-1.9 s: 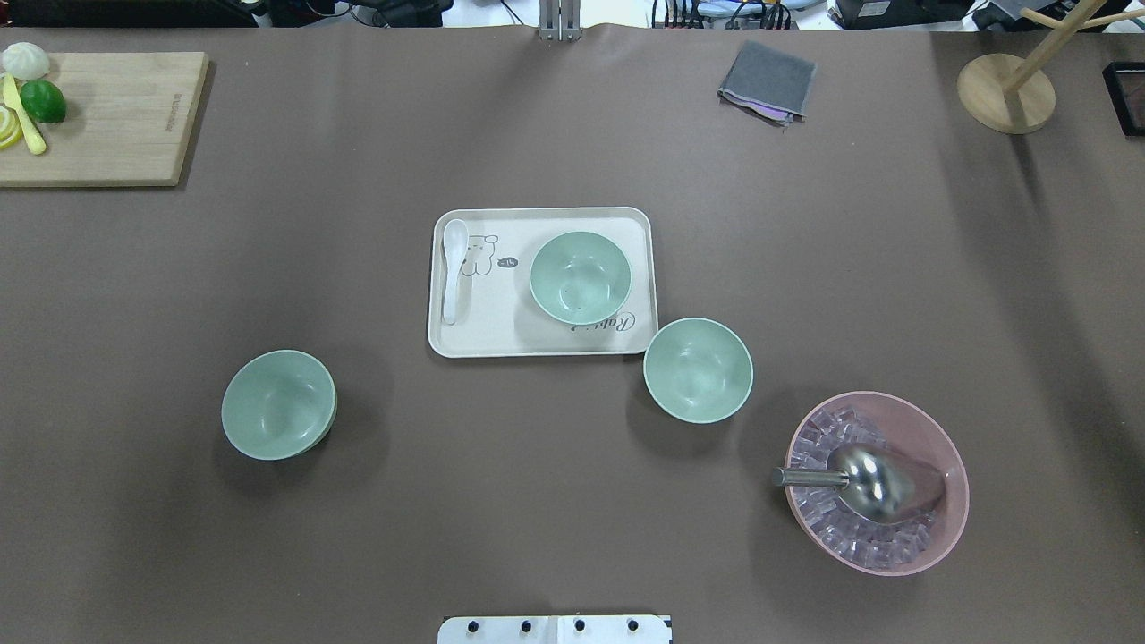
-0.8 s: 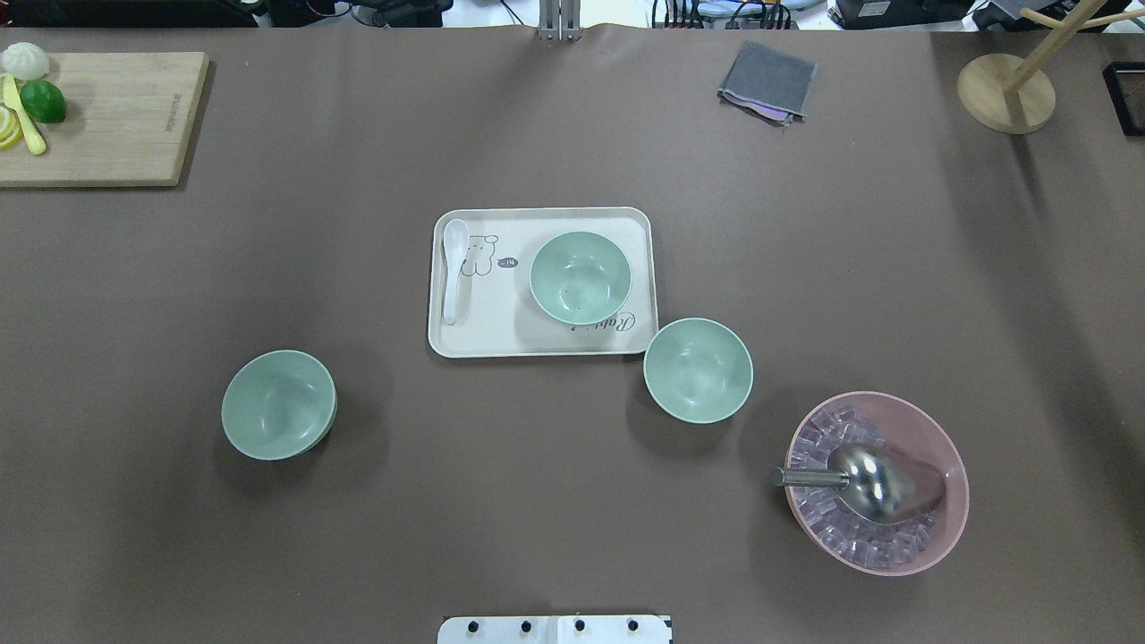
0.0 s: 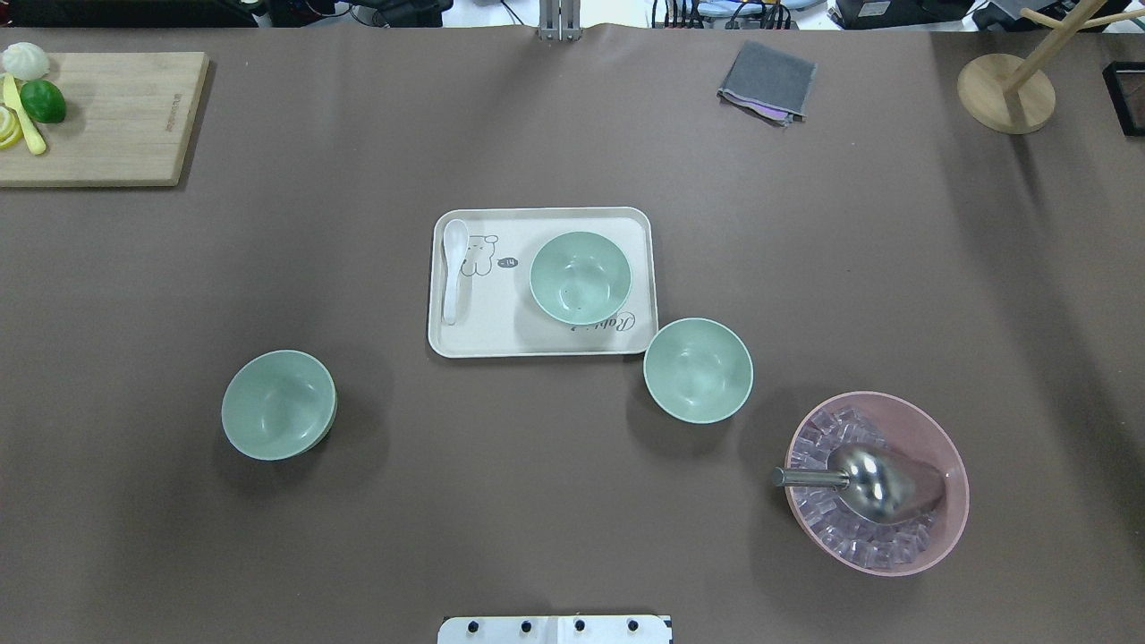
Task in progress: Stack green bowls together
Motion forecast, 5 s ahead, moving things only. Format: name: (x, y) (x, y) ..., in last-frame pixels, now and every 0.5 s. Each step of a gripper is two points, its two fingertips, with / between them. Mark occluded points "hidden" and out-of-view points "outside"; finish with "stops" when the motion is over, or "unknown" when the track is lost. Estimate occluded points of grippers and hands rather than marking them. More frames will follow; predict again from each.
robot's left gripper: outside outside outside outside outside outside (140, 258)/(200, 253) (213, 317)/(270, 311) (211, 371)/(263, 369) (229, 408)/(254, 408) (231, 412)/(253, 412)
robot's right gripper: outside outside outside outside outside outside outside (1131, 208)/outside (1113, 204)/outside stops

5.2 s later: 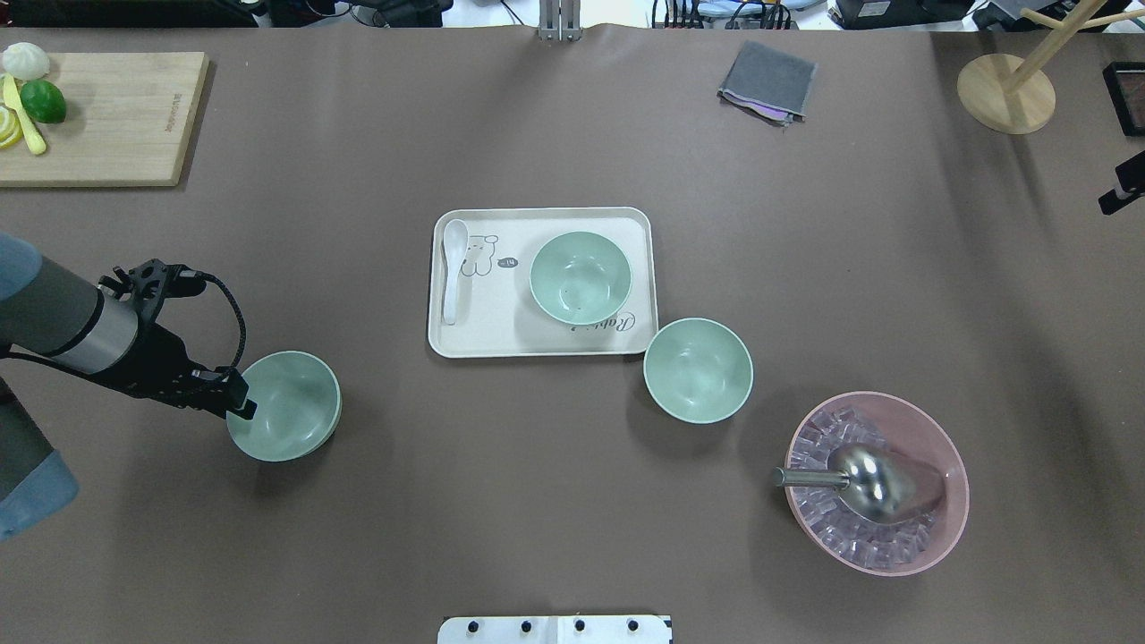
green bowl: (283, 406) (282, 402) (263, 374) (265, 304) (268, 260) (262, 252) (248, 243) (237, 236) stops
robot's left gripper: (232, 411)/(253, 411) (238, 407)/(250, 407) (222, 382)/(225, 381) (223, 303)/(225, 302) (225, 278)/(228, 278) (217, 271)/(220, 270) (203, 264)/(206, 263) (191, 258)/(194, 256) stops
robot's right gripper: (1107, 208)/outside (1104, 209)/outside (1067, 206)/(1133, 206) (907, 257)/(956, 235) (778, 283)/(816, 250) (726, 313)/(763, 276) (714, 330)/(749, 294) (720, 325)/(736, 309) (721, 322)/(721, 322) (724, 307)/(725, 305) (702, 331)/(736, 303)

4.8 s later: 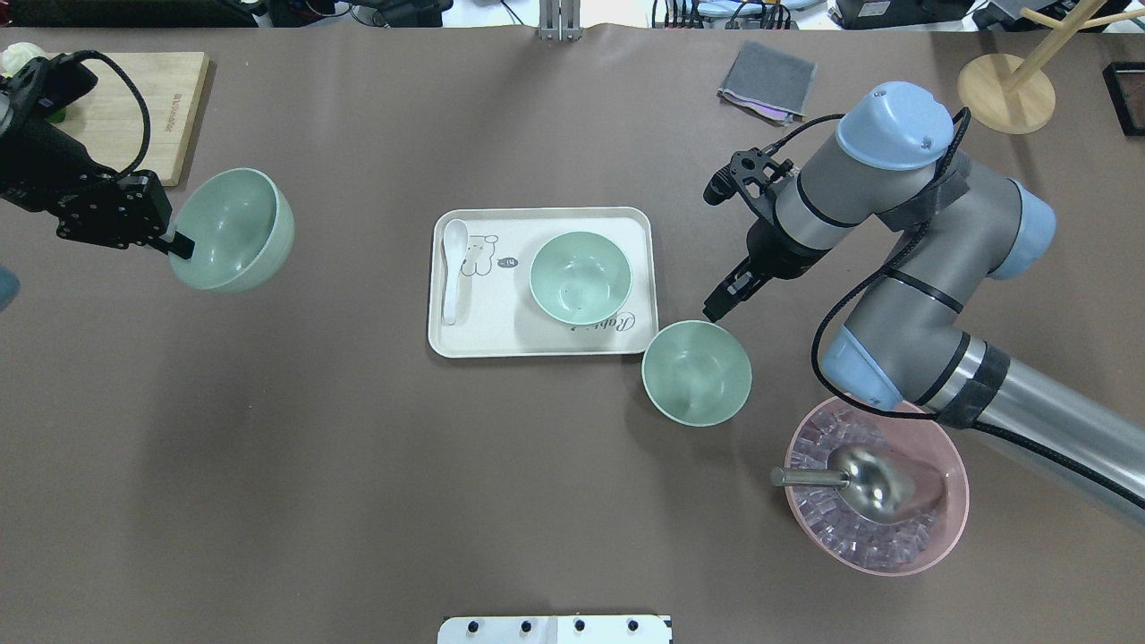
green bowl: (231, 231) (229, 231) (232, 230) (236, 229) (367, 200) (513, 218) (561, 252) (578, 262) (579, 264) (578, 269) (578, 274)
green bowl: (696, 372) (696, 372) (693, 349) (689, 324) (737, 261) (791, 205) (805, 196) (808, 192) (794, 189) (772, 186) (747, 184)
robot's left gripper: (188, 254)/(190, 253) (187, 255)/(189, 254) (185, 256)/(188, 254) (194, 251)/(197, 250) (329, 224)/(331, 223) (465, 242)/(468, 241) (515, 276)/(518, 275) (527, 279)/(530, 278) (528, 275)/(531, 274) (506, 259)/(544, 246) (417, 193)/(476, 161)
robot's right gripper: (712, 314)/(737, 293) (689, 357)/(727, 326) (699, 339)/(709, 331) (721, 299)/(724, 298) (774, 241)/(777, 240) (835, 194)/(837, 194) (850, 185)/(853, 185) (849, 184)/(852, 184) (849, 183)/(851, 183) (846, 182)/(849, 182) (794, 184)/(797, 185)

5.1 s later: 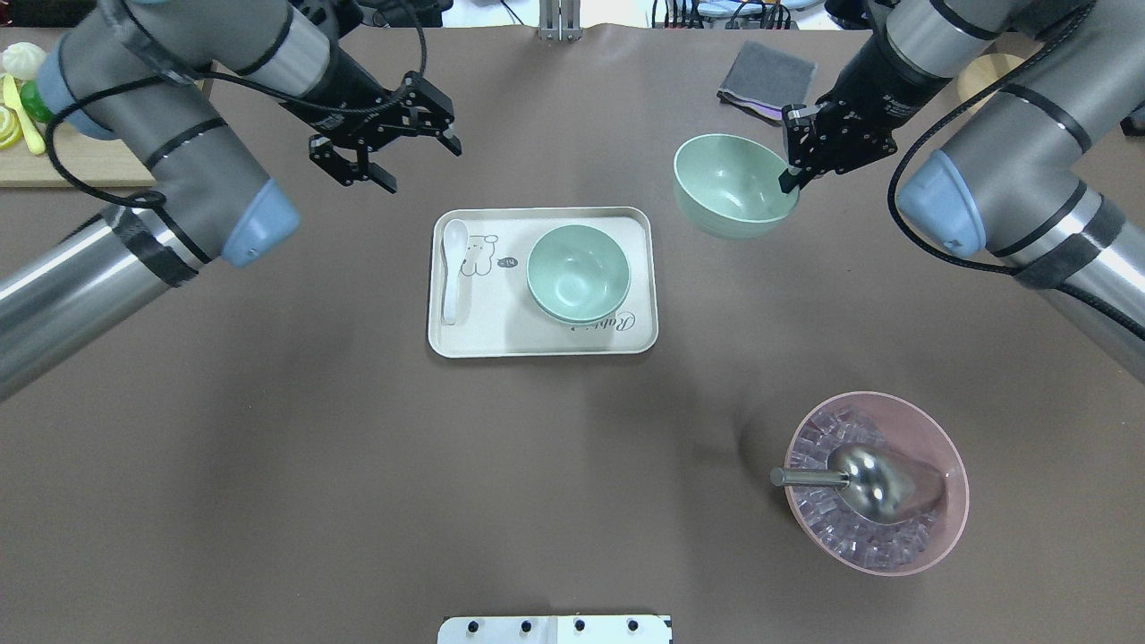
green bowl: (737, 186) (666, 211) (612, 236) (593, 255) (589, 253) (588, 254) (583, 264) stops
robot's left gripper: (396, 184)/(454, 150) (283, 136)/(339, 98) (268, 133)/(324, 94) (269, 134)/(324, 96) (270, 136)/(325, 98) (270, 136)/(325, 98) (270, 136)/(325, 98) (239, 113)/(294, 74) (86, 66)/(144, 37) outside outside
robot's right gripper: (784, 188)/(788, 189) (710, 212)/(713, 213) (653, 248)/(656, 249) (636, 267)/(639, 267) (638, 257)/(641, 258) (639, 252)/(642, 253) (620, 240)/(671, 251) (683, 166)/(742, 191) (853, 89)/(915, 111) (1040, 106)/(1121, 89) outside

